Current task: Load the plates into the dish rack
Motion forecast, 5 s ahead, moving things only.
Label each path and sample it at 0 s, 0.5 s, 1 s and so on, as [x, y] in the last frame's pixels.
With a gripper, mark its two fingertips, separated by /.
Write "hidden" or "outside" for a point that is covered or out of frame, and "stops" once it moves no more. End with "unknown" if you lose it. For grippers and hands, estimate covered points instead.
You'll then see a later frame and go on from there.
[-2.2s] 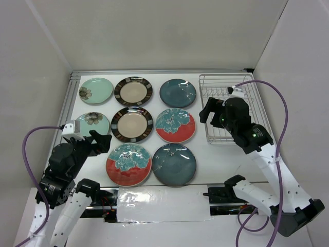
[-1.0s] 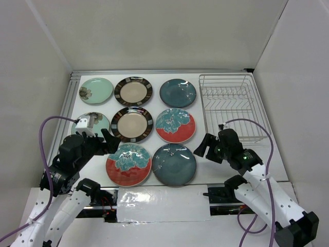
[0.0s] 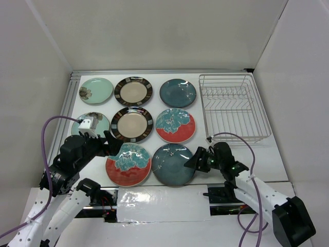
dark teal plate: [174, 164] [171, 162] [178, 135] [206, 102] [239, 76] [256, 79] [255, 81] [257, 80] [254, 86] [251, 91] [252, 91]
robot's right gripper: [184, 165]/[190, 167] [187, 166]/[187, 166] [196, 136]/[196, 136] [224, 92]/[224, 92] [253, 77]/[253, 77] [268, 80]/[268, 80] [268, 83]/[268, 83] [270, 82]/[270, 82] [267, 88]/[267, 88] [260, 85]/[268, 87] [237, 63]/[252, 65]

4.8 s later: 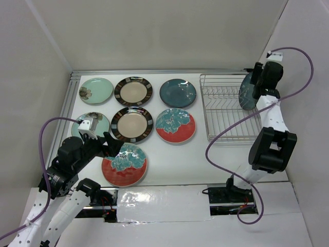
red and teal floral plate: [124, 165] [124, 165] [124, 165] [124, 165] [126, 162] [159, 130] [193, 98] [236, 79] [249, 74] [249, 82] [246, 87]
robot's right gripper: [257, 76]/[270, 78] [192, 86]/[206, 86] [151, 145]/[162, 144] [141, 165]/[150, 166] [137, 167]/[139, 168] [142, 161]/[143, 161] [179, 111]/[180, 111] [249, 83]/[250, 83] [263, 77]/[263, 78] [260, 85]/[261, 85] [258, 88]/[258, 88]

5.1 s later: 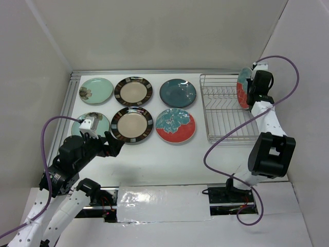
red and teal floral plate: [175, 126] [175, 126] [175, 126] [175, 126] [176, 125] [174, 125] [170, 125] [167, 125] [172, 128] [181, 115] [225, 86]
robot's left gripper: [108, 138]/[124, 140] [109, 138]/[125, 140] [130, 145]/[142, 142] [149, 147]/[159, 139] [164, 143]/[170, 135] [169, 135]/[169, 134] [156, 140]/[157, 139] [153, 137]/[153, 136] [155, 141]/[156, 140] [146, 128]/[156, 124] [117, 126]/[132, 122]
robot's right gripper: [256, 90]/[257, 90] [249, 84]/[262, 86] [230, 77]/[246, 80] [214, 95]/[229, 99] [210, 102]/[225, 105] [206, 104]/[221, 106] [198, 111]/[213, 111] [185, 120]/[196, 119] [184, 122]/[184, 122] [191, 108]/[192, 107] [240, 80]/[241, 80]

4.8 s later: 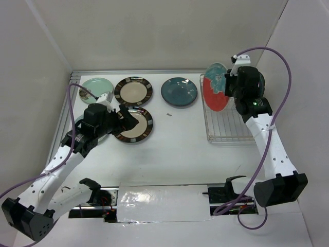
red and teal floral plate: [216, 87] [244, 83] [245, 86] [237, 92] [240, 91] stops
robot's left gripper: [123, 124]/[138, 121] [111, 127]/[126, 125] [112, 129]/[126, 128] [111, 128]/[125, 126] [111, 128]/[126, 126] [114, 129]/[128, 127] [118, 124]/[131, 120] [149, 104]/[158, 98] [160, 108]/[167, 101] [167, 101]/[169, 98] [165, 103]/[165, 102]
robot's right gripper: [228, 83]/[229, 83] [256, 81]/[258, 81] [255, 84]/[256, 84] [246, 86]/[249, 86] [236, 71]/[251, 72] [209, 73]/[222, 78] [188, 84]/[199, 91] [186, 89]/[197, 95] [196, 89]/[208, 96] [201, 94]/[212, 101] [201, 96]/[213, 102]

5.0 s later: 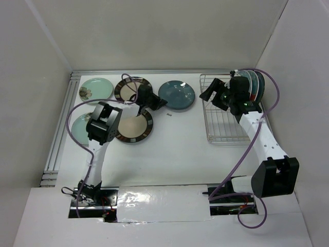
dark teal plate: [177, 95] [160, 98] [168, 100] [175, 103] [223, 81] [243, 81] [236, 88] [233, 90] stops
robot's left gripper: [165, 103]/[165, 102] [148, 105]/[149, 104] [157, 105]/[157, 104] [155, 109]/[161, 104] [131, 112]/[143, 107] [119, 126]/[133, 121] [118, 130]/[132, 125] [113, 139]/[126, 132] stops
robot's right gripper: [201, 96]/[213, 102] [195, 98]/[207, 103] [183, 103]/[192, 105] [188, 103]/[189, 103] [237, 77]/[238, 77] [254, 82]/[255, 82] [245, 87]/[247, 87] [236, 82]/[248, 82] [202, 68]/[217, 67] [161, 105]/[170, 105] [150, 120]/[158, 121]

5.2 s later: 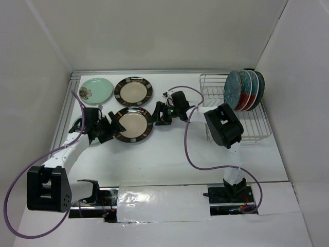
beige plate with dark striped rim: [132, 124] [131, 125] [160, 97] [194, 81] [228, 80] [231, 79] [231, 80] [230, 88] [230, 90] stops
robot's left gripper: [113, 137]/[125, 129] [111, 136]/[124, 129] [110, 127]/[123, 121] [111, 126]/[124, 120] stops
robot's right gripper: [148, 122]/[155, 124] [146, 126]/[146, 126] [163, 108]/[163, 108] [220, 67]/[220, 67] [239, 80]/[239, 80] [241, 83]/[241, 83] [244, 82]/[244, 82] [238, 92]/[238, 92] [228, 83]/[239, 84] [199, 61]/[214, 60] [155, 91]/[164, 95]

